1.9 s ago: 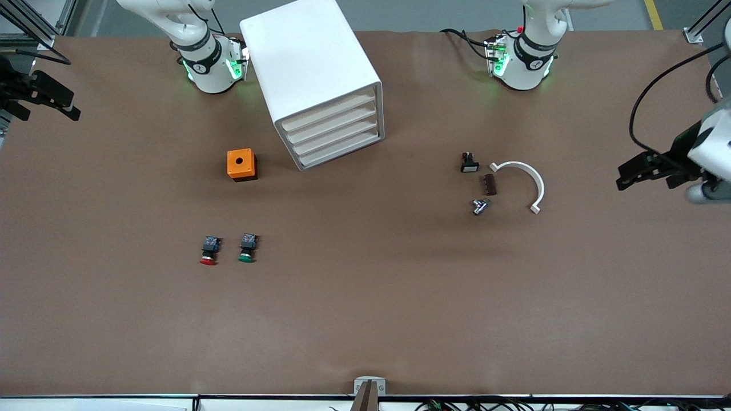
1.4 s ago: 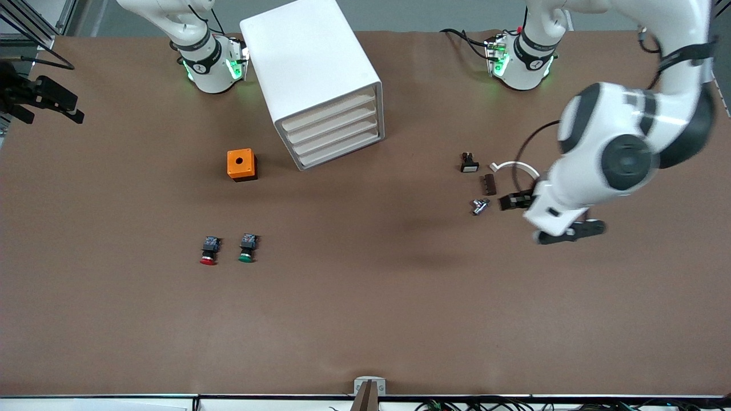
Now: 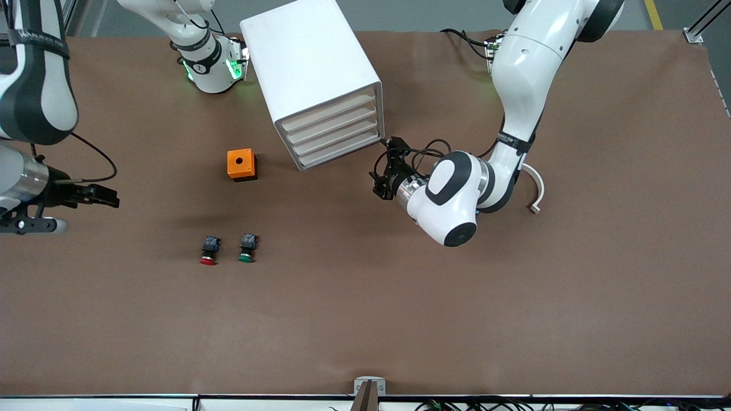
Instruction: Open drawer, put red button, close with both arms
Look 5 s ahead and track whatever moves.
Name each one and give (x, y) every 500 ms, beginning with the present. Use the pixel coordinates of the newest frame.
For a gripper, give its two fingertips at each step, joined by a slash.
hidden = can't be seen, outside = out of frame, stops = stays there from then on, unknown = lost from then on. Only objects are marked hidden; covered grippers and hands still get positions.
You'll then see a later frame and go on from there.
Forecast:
red push button: (210, 250) (210, 250) (210, 250) (210, 250) (210, 250) (210, 250) (210, 250) (210, 250) (208, 249) (209, 237) (225, 206)
white cabinet drawer: (318, 89) (318, 89) (318, 89) (318, 89) (318, 89) (319, 92) (324, 104) (336, 128) (341, 138) stops
robot's left gripper: (372, 171)/(382, 141) (369, 157)/(370, 133) (361, 141)/(362, 127) (357, 128)/(357, 116) (352, 111)/(352, 104) (352, 106)/(352, 105) (359, 118)/(359, 117) (372, 140)/(372, 138) (378, 149)/(378, 147) (380, 161)/(382, 146) (380, 183)/(395, 158)
robot's right gripper: (76, 203)/(115, 203) (126, 234)/(159, 237) (154, 246)/(185, 252) (181, 246)/(209, 254) (189, 246)/(216, 255) (199, 244)/(226, 252) (199, 243)/(226, 251) (199, 243)/(225, 251) (207, 246)/(219, 249) (197, 235)/(210, 239) (214, 197)/(227, 204)

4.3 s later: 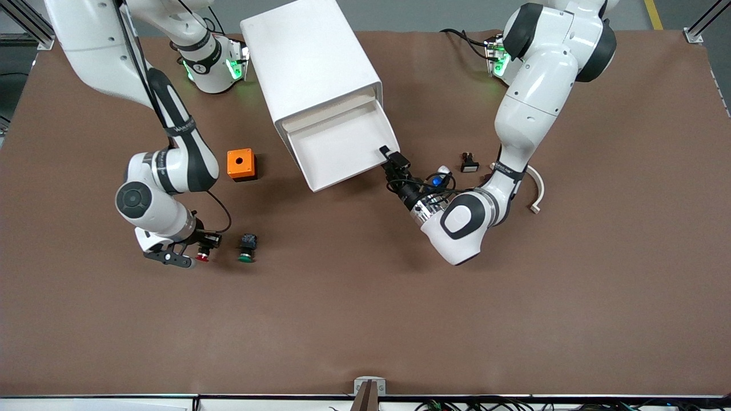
red push button: (204, 248) (220, 216) (241, 188) (281, 172) (320, 155) (343, 147) (351, 146) (358, 146) stops
robot's left gripper: (380, 157)/(381, 146) (379, 174)/(389, 151) (390, 204)/(409, 176) (384, 234)/(406, 210) (386, 242)/(412, 222) (387, 242)/(415, 223) (391, 244)/(419, 225) (391, 243)/(419, 224) (391, 243)/(419, 224) (387, 243)/(415, 225) (373, 234)/(402, 218)
robot's right gripper: (202, 241)/(215, 245) (203, 211)/(216, 216) (245, 177)/(257, 185) (292, 152)/(303, 161) (329, 142)/(338, 152) (347, 140)/(354, 150) (354, 141)/(360, 152) (362, 140)/(368, 151) (360, 134)/(374, 158) (329, 144)/(353, 167) (249, 150)/(283, 167)

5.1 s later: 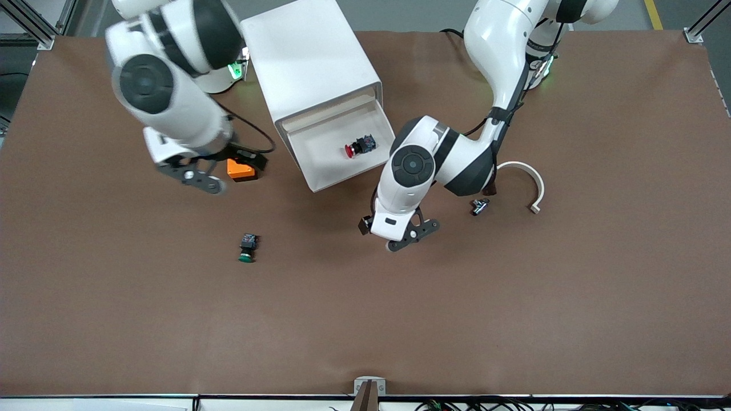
white cabinet drawer: (342, 140) (342, 140) (339, 135) (334, 124) (324, 103) (318, 89) stops
robot's left gripper: (370, 228)/(399, 214) (352, 208)/(382, 195) (344, 188)/(373, 176) (335, 172)/(364, 159) (321, 155)/(349, 141) (317, 145)/(343, 131) (316, 144)/(342, 129) (325, 169)/(353, 151) (395, 177)/(430, 161) (513, 164)/(552, 156) (583, 173)/(624, 170)
robot's right gripper: (220, 150)/(256, 165) (119, 156)/(160, 161) (77, 157)/(120, 159) (59, 163)/(103, 163) (48, 165)/(92, 163) (35, 163)/(82, 161) (33, 159)/(81, 157) (28, 152)/(76, 150) (24, 145)/(70, 144) (14, 136)/(61, 134) (16, 133)/(65, 132)

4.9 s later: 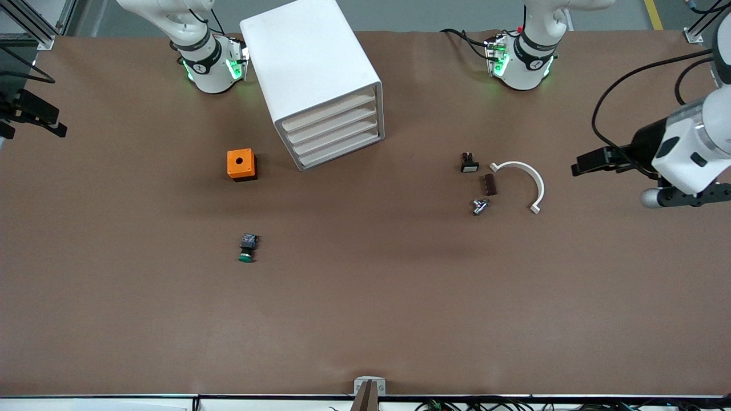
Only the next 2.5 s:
robot's left gripper: (573, 171)/(614, 168) (591, 189)/(631, 186) (598, 201)/(637, 199) (603, 190)/(643, 188) (610, 151)/(656, 150) (620, 142)/(669, 142)
robot's right gripper: (15, 135)/(64, 133) (23, 127)/(71, 125) (29, 123)/(75, 120) stops

